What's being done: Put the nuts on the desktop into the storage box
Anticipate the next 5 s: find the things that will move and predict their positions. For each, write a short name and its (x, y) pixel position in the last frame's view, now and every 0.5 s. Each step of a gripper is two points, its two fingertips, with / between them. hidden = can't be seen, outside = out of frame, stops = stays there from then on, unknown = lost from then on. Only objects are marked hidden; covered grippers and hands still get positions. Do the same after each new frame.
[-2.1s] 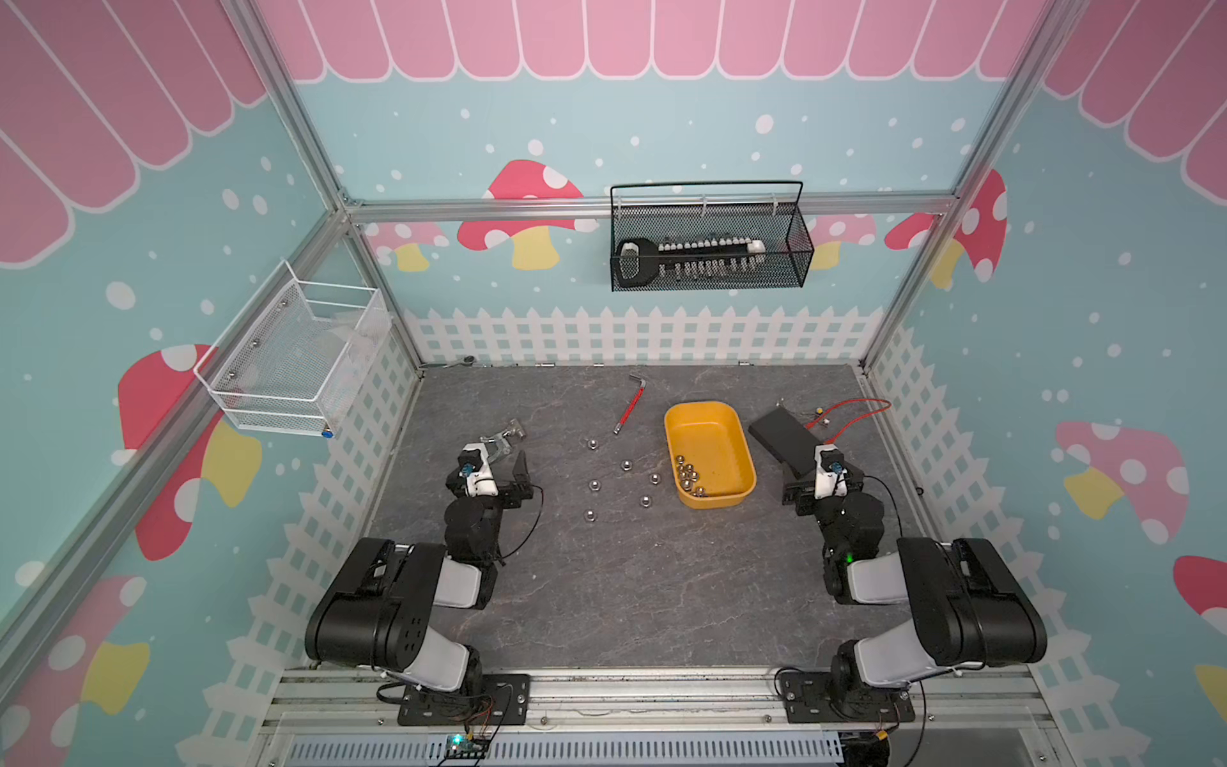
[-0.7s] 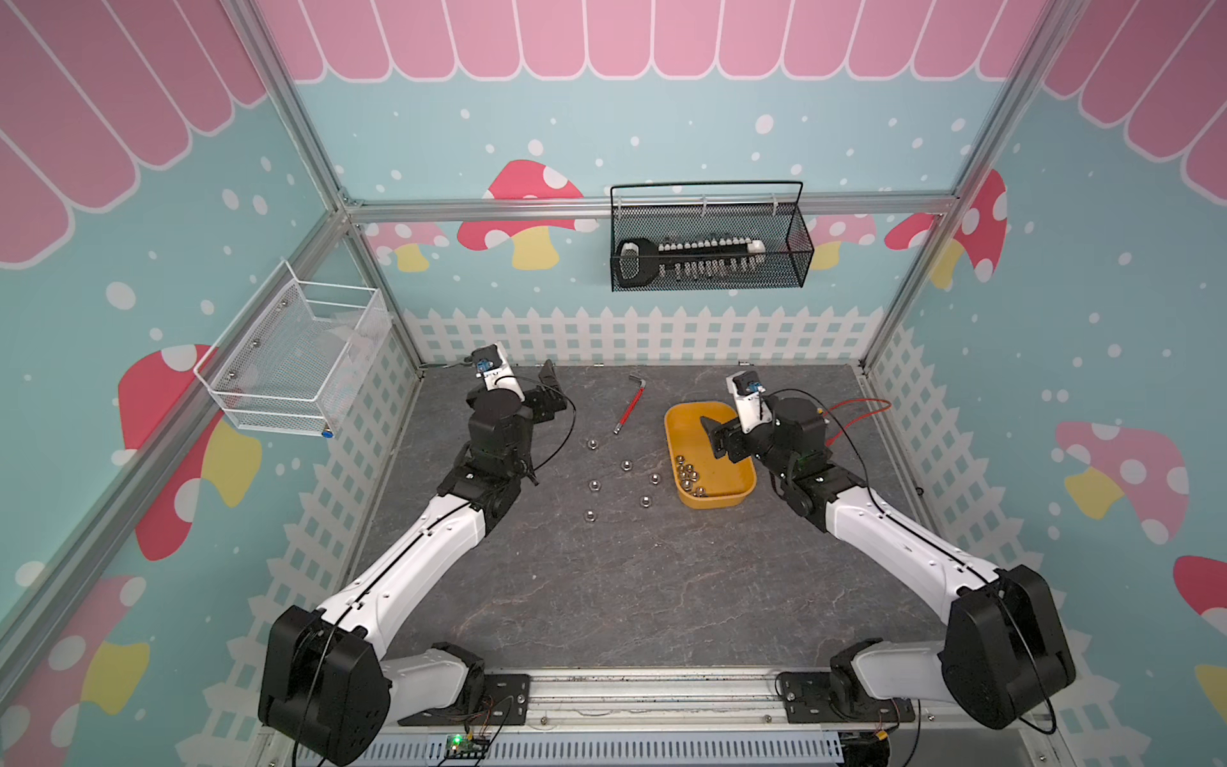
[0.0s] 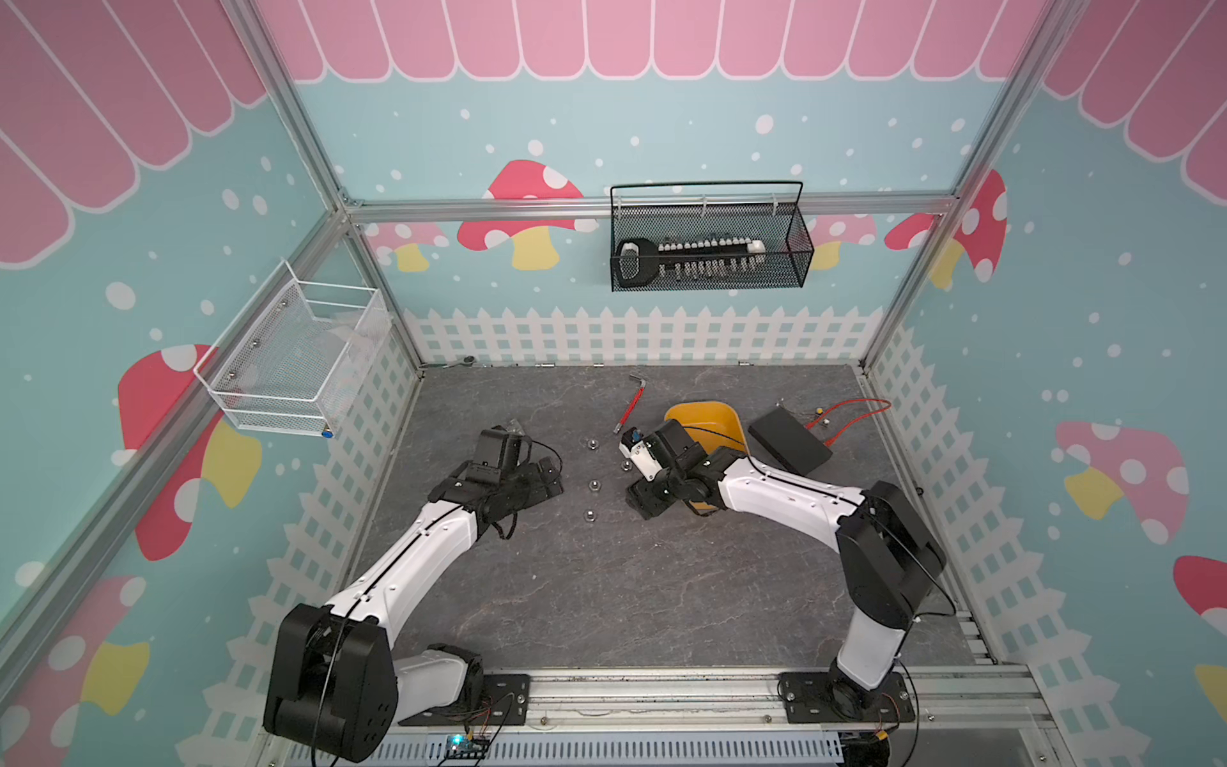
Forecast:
robot's left gripper: (517, 496)/(559, 477) (520, 508)/(560, 485) (517, 512)/(558, 490) (517, 512)/(557, 490) (517, 513)/(558, 491) (517, 514)/(558, 492) (516, 504)/(557, 483) (541, 500)/(584, 484) (538, 497)/(581, 482) (523, 478)/(566, 459) (520, 477)/(563, 459)
robot's right gripper: (628, 501)/(653, 483) (625, 507)/(646, 493) (637, 504)/(657, 491) (638, 504)/(652, 495) (639, 505)/(652, 496) (642, 502)/(650, 496) (652, 449)/(662, 444) (700, 434)/(714, 429) (687, 439)/(706, 431) (629, 462)/(647, 449) (618, 466)/(635, 455)

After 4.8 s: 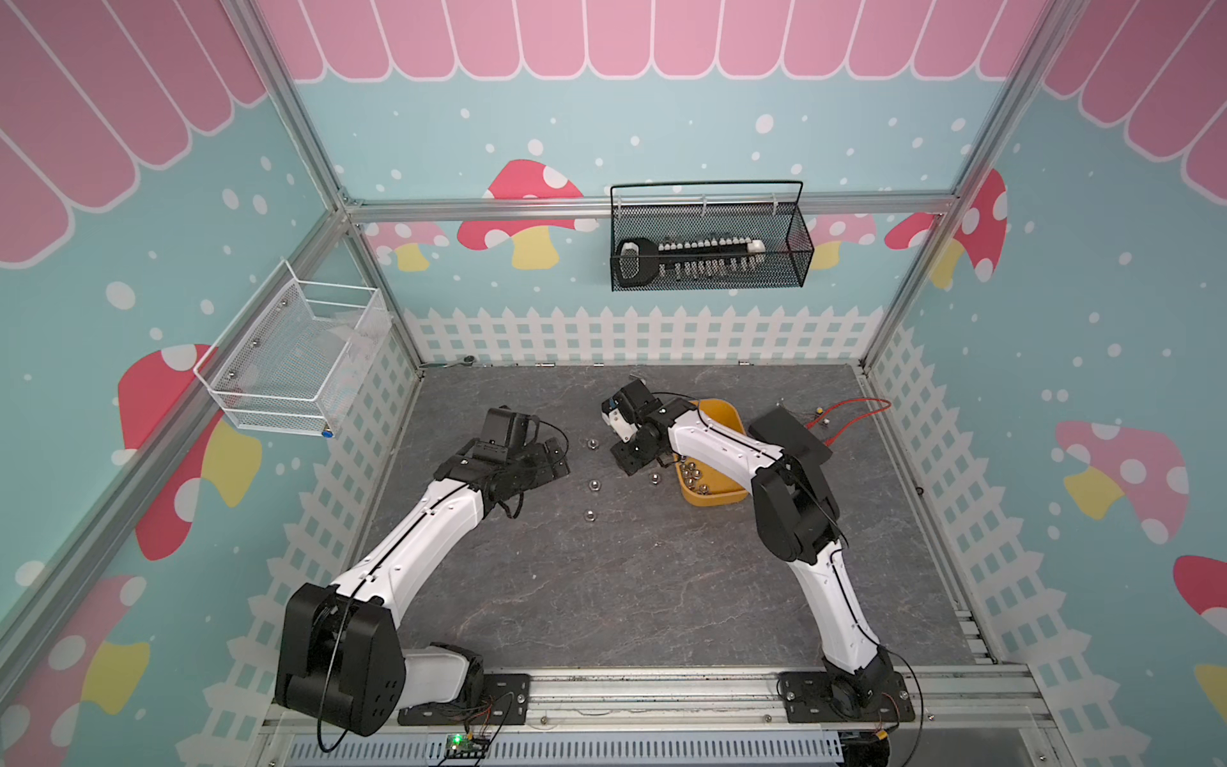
robot's right gripper: (620, 465)/(638, 452) (620, 471)/(636, 461) (623, 467)/(631, 462) (646, 449)/(655, 443) (704, 450)/(720, 445) (694, 448)/(714, 442) (655, 485)/(671, 476) (647, 489)/(663, 480) (642, 483)/(658, 475) (645, 478)/(651, 475) (658, 459)/(665, 456)

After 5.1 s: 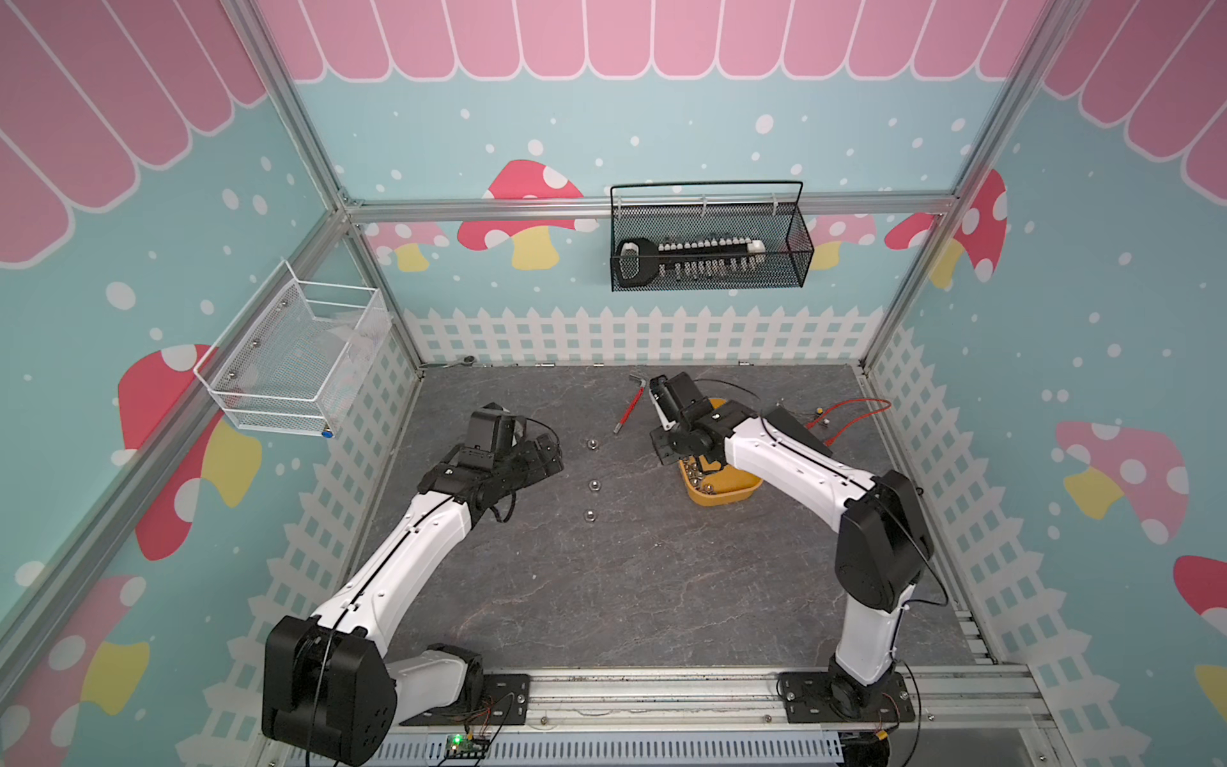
robot's left gripper: (517, 472)/(559, 453) (535, 476)/(577, 459) (514, 472)/(556, 451) (483, 488)/(521, 458) (482, 486)/(520, 456) (483, 486)/(521, 456) (492, 484)/(530, 456) (536, 489)/(577, 471) (548, 488)/(590, 472) (559, 494)/(596, 481) (569, 532)/(602, 526)
robot's right gripper: (667, 442)/(674, 439) (702, 451)/(722, 446) (647, 448)/(666, 438) (594, 487)/(610, 475) (591, 494)/(607, 482) (594, 488)/(601, 483) (609, 486)/(617, 481) (700, 427)/(710, 423) (703, 456)/(721, 451) (678, 436)/(695, 430) (661, 467)/(676, 461)

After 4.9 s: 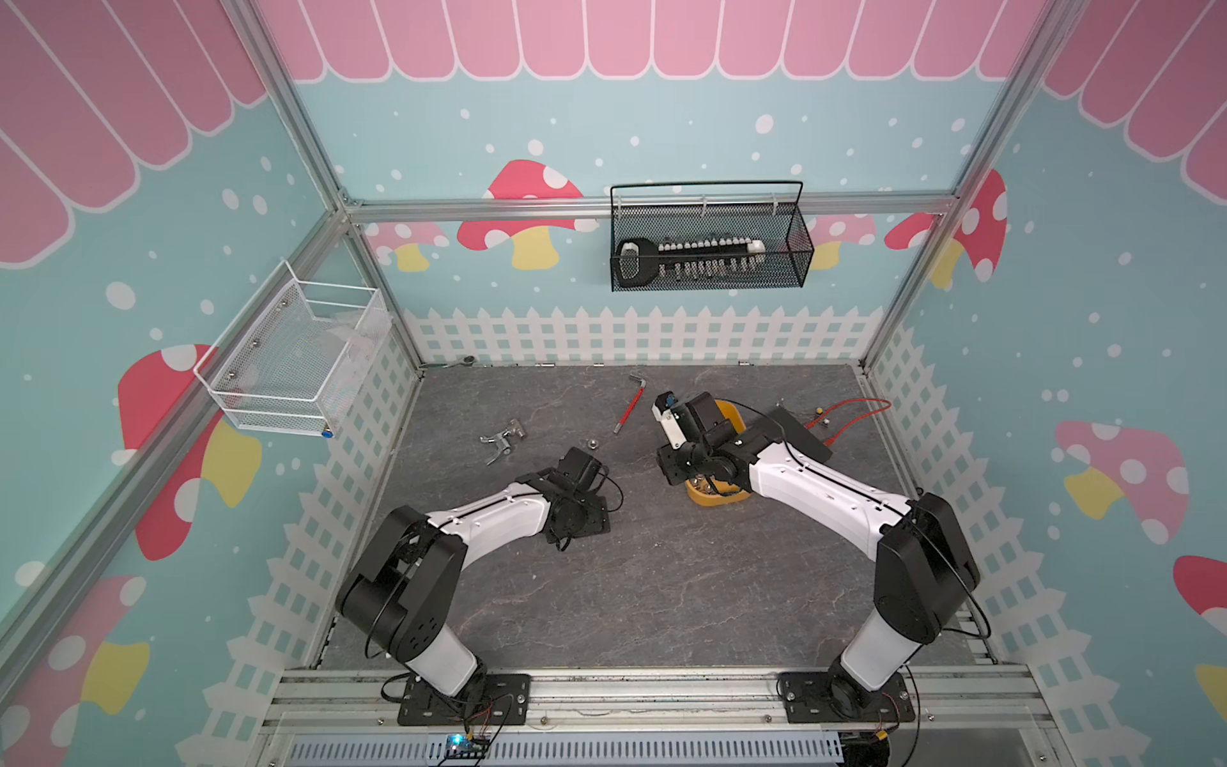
robot's left gripper: (570, 529)/(605, 522) (576, 519)/(600, 515) (585, 516)/(596, 514) (594, 516)/(605, 515) (689, 447)/(700, 448) (704, 468)/(716, 469) (698, 456)/(720, 458) (597, 390)/(630, 383) (575, 437)/(602, 433) (577, 435)/(598, 432) (583, 447)/(600, 444)
robot's right gripper: (659, 461)/(674, 454) (664, 468)/(679, 462) (665, 467)/(680, 461) (693, 472)/(709, 466) (725, 477)/(742, 473) (730, 484)/(750, 480) (728, 489)/(749, 481) (694, 496)/(711, 485) (641, 480)/(656, 468) (637, 489)/(651, 478) (637, 489)/(652, 477)

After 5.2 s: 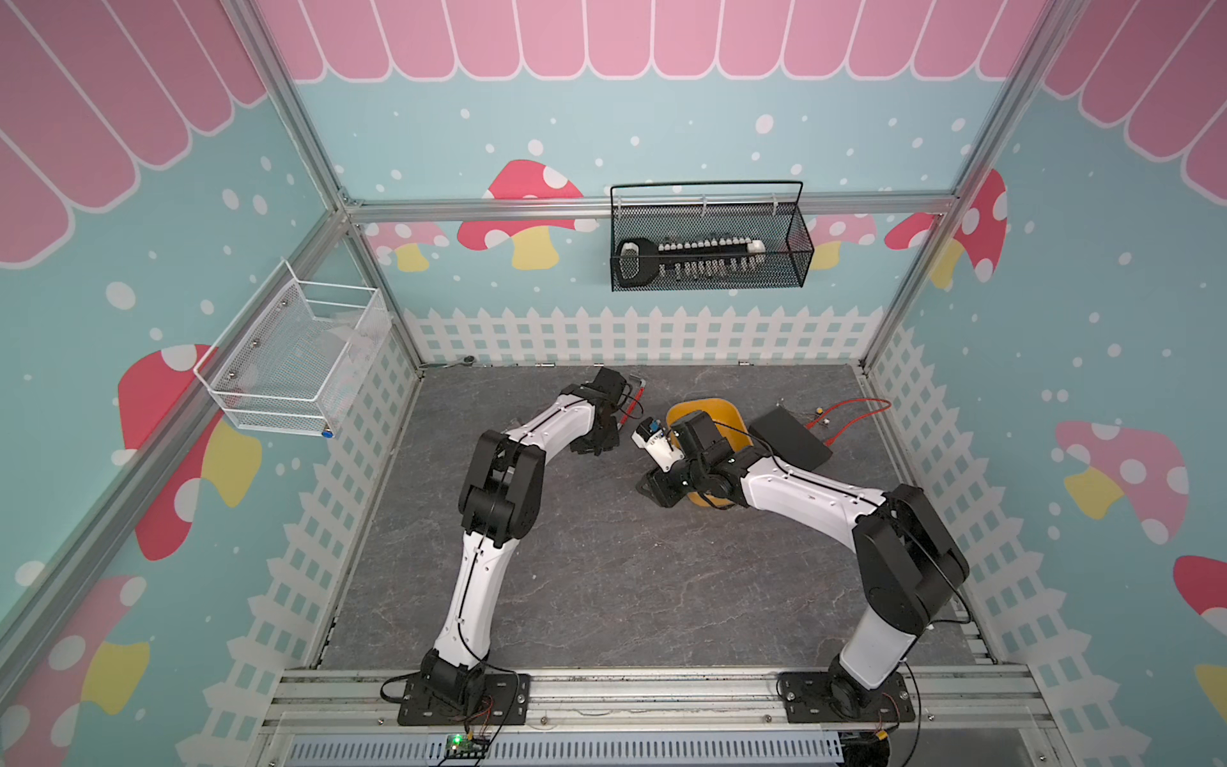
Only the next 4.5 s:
robot's left gripper: (588, 447)/(601, 445) (593, 446)/(598, 445) (648, 431)/(655, 431) (707, 444)/(714, 445) (701, 445)/(725, 448) (602, 387)/(647, 384) (470, 466)/(519, 452) (468, 455)/(518, 443) (470, 460)/(518, 453) (477, 452)/(524, 449)
robot's right gripper: (638, 488)/(652, 477) (642, 485)/(656, 474) (685, 482)/(704, 471) (720, 490)/(741, 481) (721, 491)/(743, 482) (725, 488)/(756, 477) (764, 473)/(804, 463) (791, 481)/(833, 477) (788, 458)/(837, 453) (786, 459)/(835, 454)

